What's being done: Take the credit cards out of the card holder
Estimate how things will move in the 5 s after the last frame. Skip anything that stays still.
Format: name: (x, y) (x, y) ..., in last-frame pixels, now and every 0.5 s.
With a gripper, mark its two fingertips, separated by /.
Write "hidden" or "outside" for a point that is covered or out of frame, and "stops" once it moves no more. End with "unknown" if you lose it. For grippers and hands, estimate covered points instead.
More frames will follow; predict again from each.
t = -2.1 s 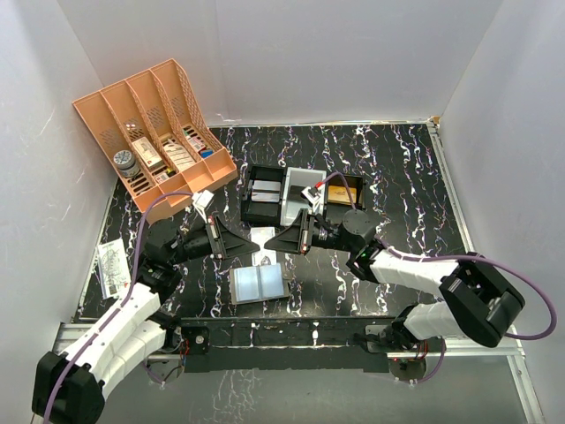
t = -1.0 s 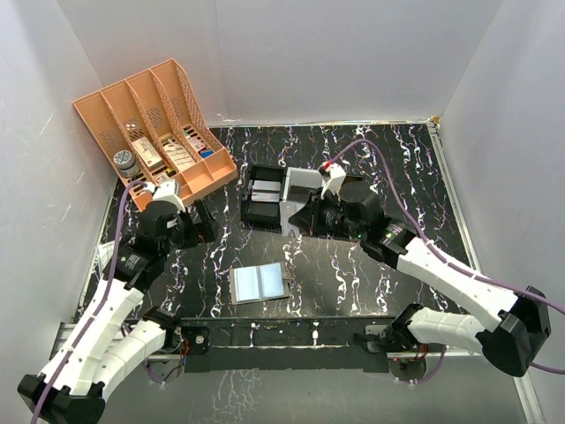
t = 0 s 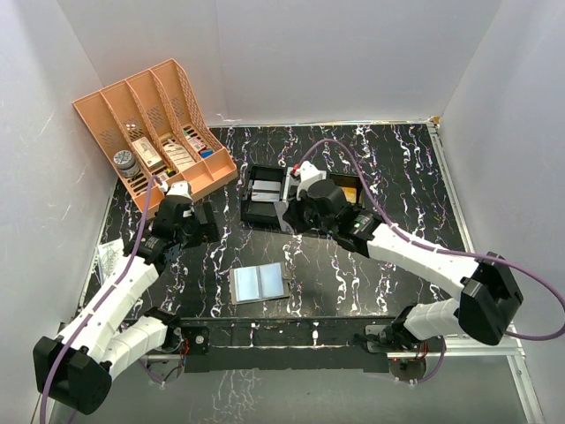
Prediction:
white printed credit card: (284, 216) (270, 191) hidden hidden hidden hidden hidden hidden hidden hidden hidden
robot's left gripper: (184, 235)/(216, 229) (178, 236)/(211, 228) (176, 238)/(209, 231) stops
robot's right gripper: (283, 216)/(284, 215) (270, 194)/(272, 193) (262, 184)/(264, 183) (266, 182)/(267, 180) (266, 185)/(267, 183) (268, 190)/(269, 186) (264, 198)/(267, 190) (254, 198)/(257, 195) (257, 204)/(261, 202) (256, 203)/(262, 200) (248, 189)/(261, 183)

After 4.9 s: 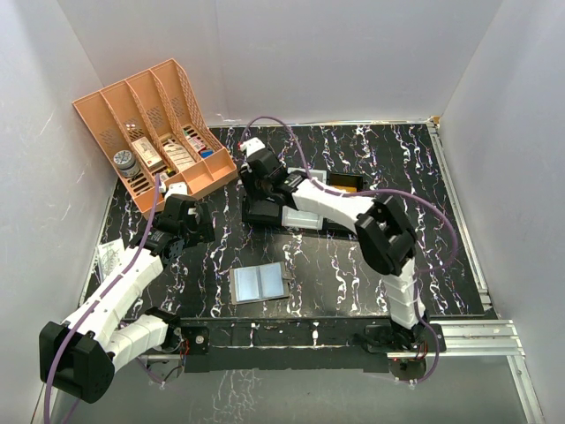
robot's left gripper: (174, 238)/(207, 231) (172, 235)/(205, 226) (167, 238)/(200, 228) (163, 243)/(196, 231) (162, 242)/(195, 229) (168, 242)/(201, 231) (228, 259)/(246, 250) (242, 281)/(255, 274) (247, 286)/(257, 282) (253, 290)/(260, 287) (258, 292)/(263, 290)
robot's right gripper: (249, 192)/(260, 187) (246, 227)/(267, 219) (245, 268)/(266, 263) (237, 281)/(259, 275) (240, 281)/(261, 275) (247, 281)/(257, 279) (254, 279)/(262, 280) stops

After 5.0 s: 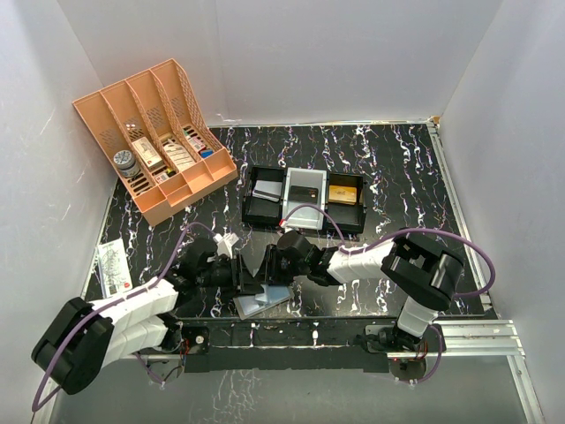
robot's left gripper: (258, 292)/(263, 290) (250, 287)/(260, 284) (256, 293)/(265, 290) (260, 292)/(266, 290) (272, 288)/(282, 285) (251, 276)/(266, 274) (224, 285)/(244, 278) (229, 285)/(245, 279) (235, 291)/(248, 286) (240, 293)/(249, 290) (243, 291)/(252, 288)
robot's right gripper: (253, 281)/(261, 283) (254, 281)/(260, 282) (253, 282)/(261, 283) (249, 273)/(264, 276) (274, 251)/(291, 257) (273, 261)/(283, 263) (257, 279)/(266, 280) (251, 287)/(259, 288) (252, 287)/(260, 288) (257, 291)/(262, 292) (263, 289)/(267, 290)

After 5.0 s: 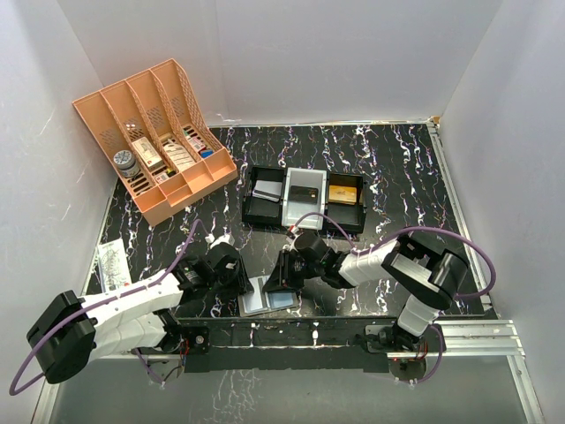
robot's left gripper: (243, 291)/(252, 288) (243, 291)/(252, 289) (240, 290)/(248, 288) (243, 276)/(258, 273) (256, 288)/(266, 286) (254, 289)/(264, 287) (252, 290)/(262, 288) (249, 290)/(262, 288) (248, 293)/(260, 292) stops

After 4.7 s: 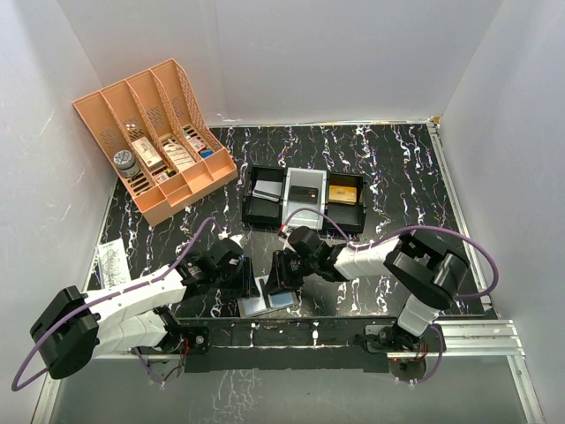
grey credit card with black stripe: (259, 294) (262, 291) (265, 289) (266, 289) (266, 289) (266, 289) (268, 287) stops
robot's left gripper: (249, 295)/(258, 294) (249, 295)/(256, 295) (250, 293)/(257, 292) (261, 282)/(269, 281) (256, 291)/(263, 290) (257, 291)/(262, 290) (256, 291)/(261, 290) (253, 290)/(262, 289) (264, 287)/(274, 285) (264, 293)/(270, 291) (263, 293)/(269, 291)
robot's right gripper: (263, 292)/(269, 292) (265, 291)/(266, 291) (275, 285)/(276, 285) (274, 285)/(275, 286) (273, 285)/(275, 285) (271, 285)/(274, 286) (269, 286)/(271, 287) (273, 279)/(275, 280) (275, 284)/(277, 284) stops

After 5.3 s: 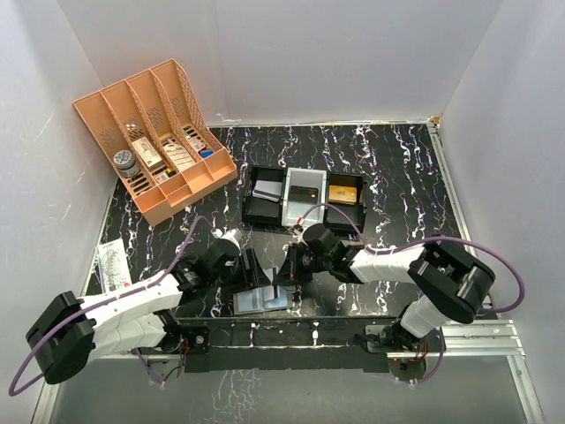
grey credit card with black stripe: (269, 284) (272, 277) (267, 248) (276, 207) (274, 182) (262, 183) (259, 186) hidden hidden hidden hidden
robot's left gripper: (252, 286)/(269, 281) (233, 274)/(262, 267) (203, 246)/(233, 235) (182, 240)/(214, 231) (181, 240)/(213, 233) (178, 239)/(210, 230) stops
robot's right gripper: (273, 282)/(274, 282) (274, 275)/(275, 276) (270, 247)/(272, 247) (284, 208)/(285, 208) (278, 174)/(279, 173) (262, 183)/(264, 182) (271, 186)/(272, 184) (271, 185)/(273, 184) (267, 180)/(268, 178) (271, 185)/(271, 183) (269, 187)/(270, 184)

